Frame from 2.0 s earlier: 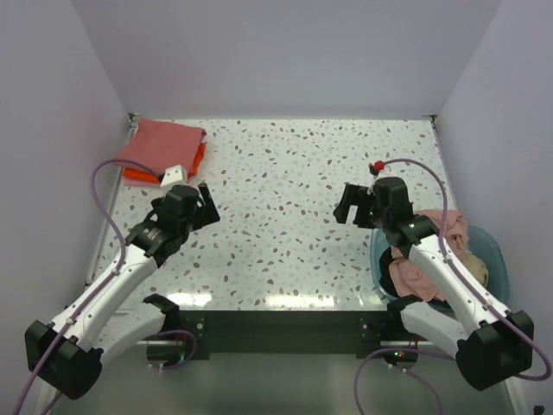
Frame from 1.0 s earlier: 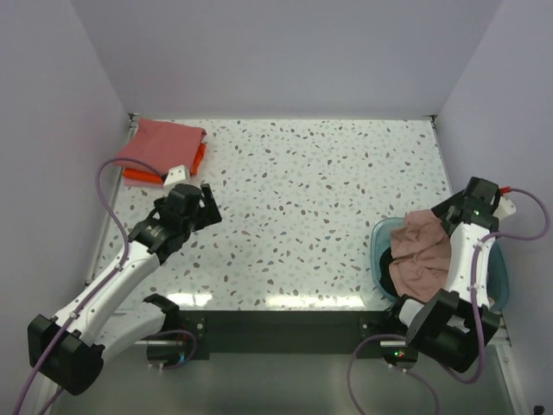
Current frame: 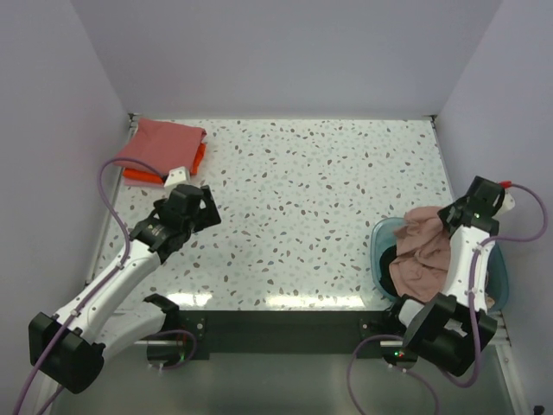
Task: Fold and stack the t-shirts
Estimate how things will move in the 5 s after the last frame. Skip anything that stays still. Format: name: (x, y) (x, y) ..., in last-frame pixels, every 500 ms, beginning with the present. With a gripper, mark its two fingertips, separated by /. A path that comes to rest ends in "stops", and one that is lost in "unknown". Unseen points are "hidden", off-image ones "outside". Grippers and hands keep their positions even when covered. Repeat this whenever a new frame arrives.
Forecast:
pink printed t-shirt: (427, 253) (417, 158) (294, 137) (296, 203) (296, 204) (296, 204) (280, 209) (270, 213) (269, 214) (268, 196) (278, 145)
robot's left gripper: (184, 221)/(214, 212) (190, 213)/(220, 204) (182, 210)/(213, 199) (182, 219)/(212, 208) (201, 216)/(227, 204) (227, 198)/(236, 194) (210, 203)/(210, 203) (186, 210)/(186, 210) (185, 208)/(185, 208) (185, 146)/(185, 146) (156, 52)/(156, 52)
robot's right gripper: (445, 218)/(445, 218) (447, 98)/(447, 99) (289, 101)/(289, 101) (348, 179)/(373, 185) (346, 197)/(375, 201) (331, 221)/(360, 222) (324, 228)/(353, 229) (315, 232)/(343, 236) (322, 234)/(332, 236) (339, 168)/(339, 168) (374, 55)/(374, 55)

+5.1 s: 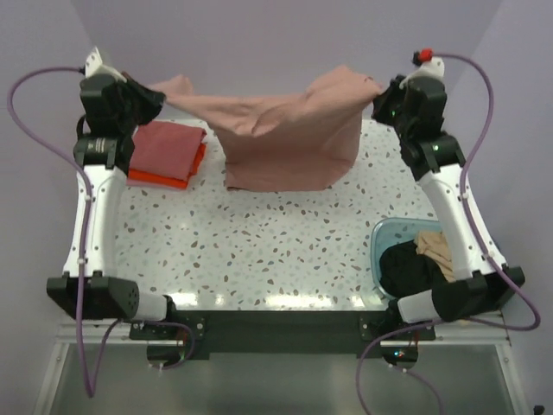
pink printed t-shirt: (281, 131) (277, 189) (270, 202) (264, 210) (278, 229) (277, 221) (278, 221) (280, 217) (285, 204) (290, 205) (290, 202)
robot's left gripper: (162, 94)/(162, 94) (183, 211)/(183, 211) (108, 126)/(108, 126) (31, 131)/(31, 131) (157, 144)/(165, 137) (169, 166)/(194, 147) (214, 197)/(239, 187) (225, 224)/(250, 215) (282, 240)/(303, 232) (287, 240)/(313, 235) (244, 176)/(270, 169)
robot's right gripper: (376, 97)/(376, 97) (371, 189)/(371, 189) (423, 145)/(423, 145) (471, 156)/(471, 156) (352, 117)/(354, 117) (317, 157)/(343, 159) (308, 204)/(335, 205) (304, 189)/(329, 189) (277, 148)/(300, 147) (268, 148)/(290, 146) (303, 152)/(330, 154)

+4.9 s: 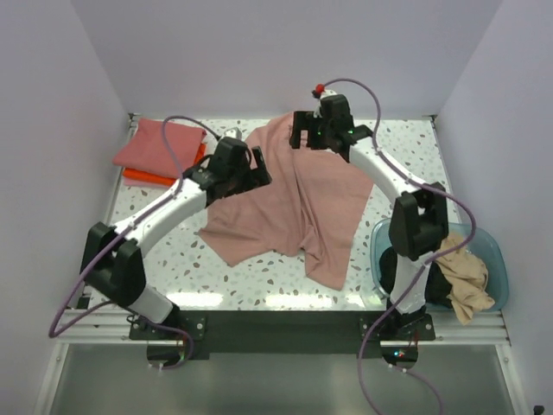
pink printed t-shirt: (290, 202) (290, 201) (289, 195) (285, 189) (284, 183) (286, 177) stops
robot's left gripper: (244, 188)/(271, 180) (248, 162)/(273, 159) (226, 171)/(251, 167) (219, 182)/(243, 174) (217, 170)/(241, 161) (222, 155)/(245, 146) (219, 142)/(247, 134) (197, 263)/(224, 252) (206, 265)/(227, 253) (222, 252)/(222, 252) (222, 247)/(222, 247)
robot's right gripper: (291, 143)/(317, 142) (331, 180)/(356, 186) (339, 168)/(365, 172) (338, 145)/(362, 146) (334, 130)/(357, 131) (345, 127)/(368, 130) (342, 125)/(369, 130) (368, 191)/(396, 202) (373, 200)/(398, 214) (374, 204)/(397, 219) (371, 205)/(392, 221)

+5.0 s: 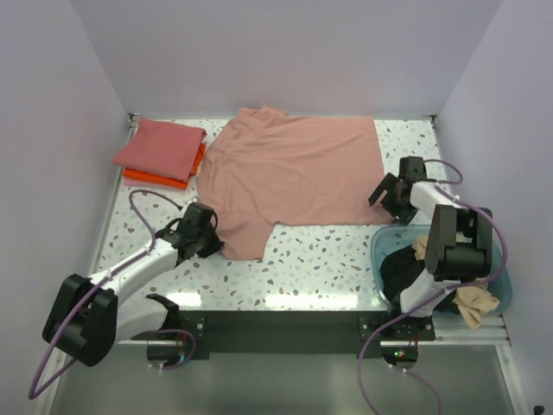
pink printed t-shirt: (286, 177) (287, 176) (288, 176) (292, 183) (294, 181) (297, 172) (297, 166) (297, 164) (297, 164) (297, 164) (298, 171)
robot's left gripper: (222, 246)/(222, 246) (227, 230)/(228, 230) (223, 219)/(223, 219) (213, 233)/(213, 233) (223, 214)/(223, 214) (226, 171)/(226, 171) (227, 157)/(227, 157) (228, 148)/(228, 148) (218, 140)/(239, 125) (215, 189)/(239, 176) (209, 199)/(231, 185)
robot's right gripper: (371, 205)/(392, 221) (379, 214)/(381, 216) (386, 211)/(386, 211) (396, 218)/(396, 218) (392, 215)/(393, 215) (388, 191)/(388, 191) (386, 172)/(386, 172) (382, 172)/(383, 172) (376, 154)/(394, 165) (358, 174)/(382, 185) (363, 186)/(386, 198)

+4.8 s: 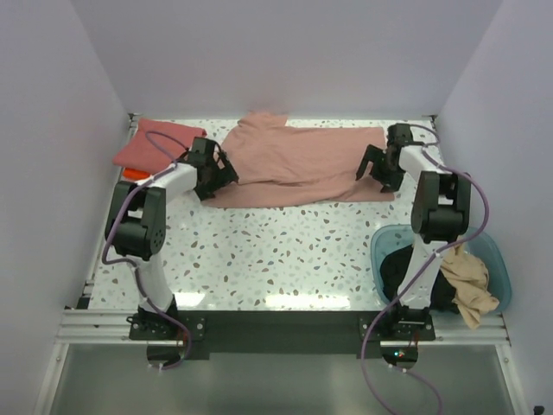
pink printed t-shirt: (297, 164) (297, 182) (290, 195) (290, 195) (290, 195) (290, 195) (290, 195) (290, 195) (290, 201) (283, 211) (281, 214)
robot's left gripper: (213, 195)/(235, 182) (202, 221)/(224, 205) (205, 225)/(230, 210) (221, 225)/(238, 215) (234, 216)/(234, 216) (245, 184)/(245, 184) (244, 170)/(263, 164) (222, 188)/(249, 182) (207, 222)/(233, 212) (193, 248)/(219, 234) (214, 142)/(241, 133)
robot's right gripper: (358, 180)/(382, 191) (366, 201)/(390, 215) (372, 194)/(397, 207) (373, 196)/(398, 209) (373, 197)/(398, 210) (373, 197)/(398, 210) (373, 200)/(399, 213) (334, 196)/(360, 202) (348, 207)/(374, 216) (353, 209)/(379, 217) (353, 152)/(380, 160)

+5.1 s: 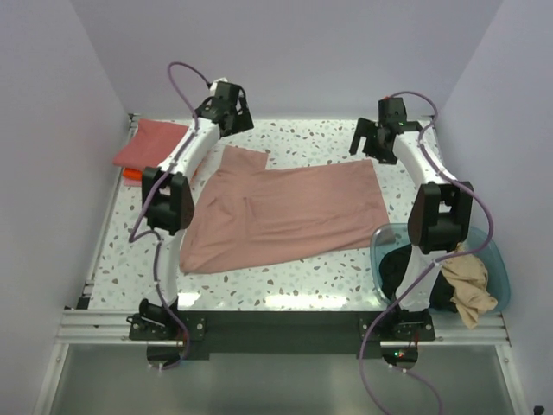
pink printed t-shirt: (281, 214) (281, 214) (281, 214) (281, 214) (281, 215) (281, 215) (282, 218) (283, 222) (284, 227) stops
robot's left gripper: (219, 134)/(245, 127) (217, 153)/(240, 148) (232, 149)/(233, 149) (232, 150)/(232, 150) (232, 157)/(232, 157) (229, 151)/(229, 151) (223, 170)/(223, 170) (218, 186)/(218, 186) (219, 215)/(219, 215) (221, 241)/(232, 238) (215, 229)/(243, 223)
robot's right gripper: (353, 153)/(379, 161) (353, 143)/(379, 149) (355, 143)/(381, 148) (357, 155)/(376, 158) (364, 161)/(370, 162) (368, 167)/(368, 167) (371, 167)/(371, 167) (374, 166)/(374, 166) (374, 176)/(374, 176) (367, 181)/(392, 184) (351, 181)/(380, 184)

